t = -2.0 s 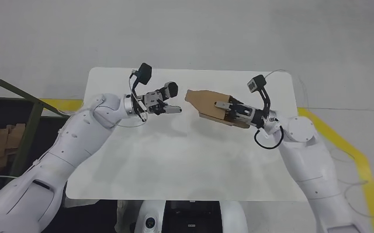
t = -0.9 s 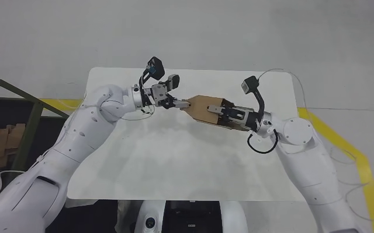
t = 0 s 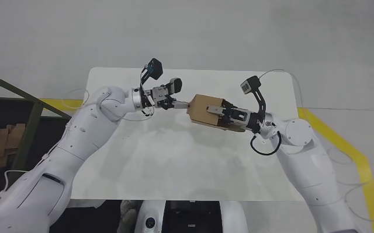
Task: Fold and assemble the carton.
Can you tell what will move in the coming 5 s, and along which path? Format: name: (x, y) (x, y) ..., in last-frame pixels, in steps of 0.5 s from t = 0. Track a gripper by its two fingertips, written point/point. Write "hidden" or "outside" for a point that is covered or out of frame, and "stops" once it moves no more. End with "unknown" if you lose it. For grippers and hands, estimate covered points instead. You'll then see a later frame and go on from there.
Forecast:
robot's left gripper: (182, 83)/(189, 107) (186, 85)/(192, 109) (189, 86)/(194, 111) (191, 85)/(195, 111) (193, 86)/(196, 113) (192, 88)/(195, 113) (192, 90)/(193, 114) (194, 91)/(195, 116) (193, 94)/(193, 119) (188, 96)/(188, 120) (186, 94)/(187, 117)

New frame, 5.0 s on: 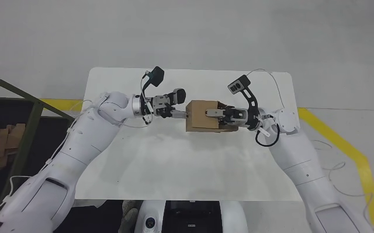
brown cardboard carton: (207, 117) (207, 117) (207, 118) (208, 117) (207, 120) (204, 124) (201, 126) (198, 129) stops
robot's left gripper: (186, 94)/(187, 117) (191, 93)/(192, 117) (193, 93)/(193, 118) (189, 91)/(190, 115) (179, 84)/(184, 114) (171, 92)/(176, 127) (171, 100)/(172, 135) (171, 101)/(172, 136) (178, 107)/(178, 140) (179, 107)/(179, 140) (180, 113)/(179, 145)
robot's right gripper: (205, 112)/(205, 112) (204, 113)/(204, 113) (204, 113)/(204, 114) (205, 113)/(205, 113) (203, 112)/(203, 112) (192, 122)/(193, 122) (186, 123)/(188, 126) (192, 118)/(200, 128) (207, 119)/(212, 125) (210, 122)/(210, 126) (210, 129)/(210, 132)

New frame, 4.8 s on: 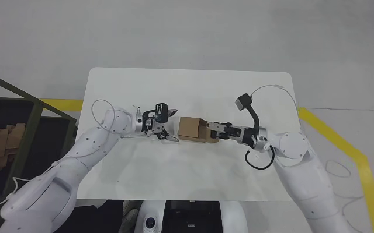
robot's left gripper: (177, 111)/(178, 142) (182, 111)/(180, 143) (184, 111)/(181, 143) (184, 109)/(181, 141) (184, 112)/(181, 142) (185, 114)/(183, 141) (185, 115)/(183, 140) (186, 116)/(184, 140) stops
robot's right gripper: (209, 125)/(208, 128) (209, 136)/(211, 140) (200, 140)/(206, 143) (200, 140)/(200, 140) (196, 149)/(196, 149) (200, 146)/(200, 146) (203, 143)/(203, 143) (207, 137)/(207, 137) (208, 135)/(209, 135) (205, 133)/(206, 133) (212, 124)/(212, 124)

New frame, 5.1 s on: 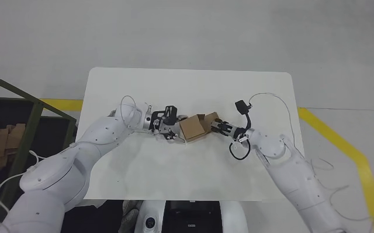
brown cardboard carton: (198, 127) (195, 129) (195, 131) (195, 132) (195, 132) (195, 132) (195, 132) (195, 132) stops
robot's right gripper: (211, 123)/(211, 123) (206, 129)/(206, 129) (205, 134)/(205, 134) (204, 137)/(204, 137) (205, 138)/(206, 138) (206, 139)/(206, 139) (205, 143)/(205, 143) (201, 138)/(202, 138) (194, 135)/(194, 135) (203, 129)/(203, 129) (204, 124)/(204, 125)

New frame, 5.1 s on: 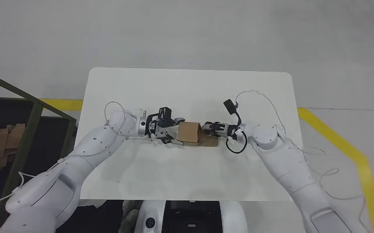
robot's right gripper: (202, 126)/(202, 126) (193, 129)/(193, 129) (204, 122)/(204, 123) (205, 135)/(205, 136) (196, 131)/(196, 131) (194, 131)/(194, 131) (208, 125)/(208, 125) (220, 133)/(221, 133) (214, 132)/(221, 135) (209, 132)/(215, 135) (205, 135)/(210, 139)

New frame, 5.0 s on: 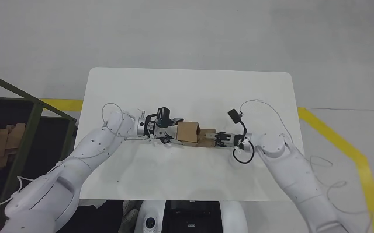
robot's right gripper: (205, 135)/(210, 139) (201, 136)/(205, 140) (197, 134)/(200, 136) (198, 133)/(202, 136) (201, 133)/(201, 135) (201, 132)/(201, 134) (200, 133)/(201, 134) (200, 133)/(201, 134) (201, 132)/(202, 133) (199, 132)/(200, 133) (195, 133)/(196, 134)

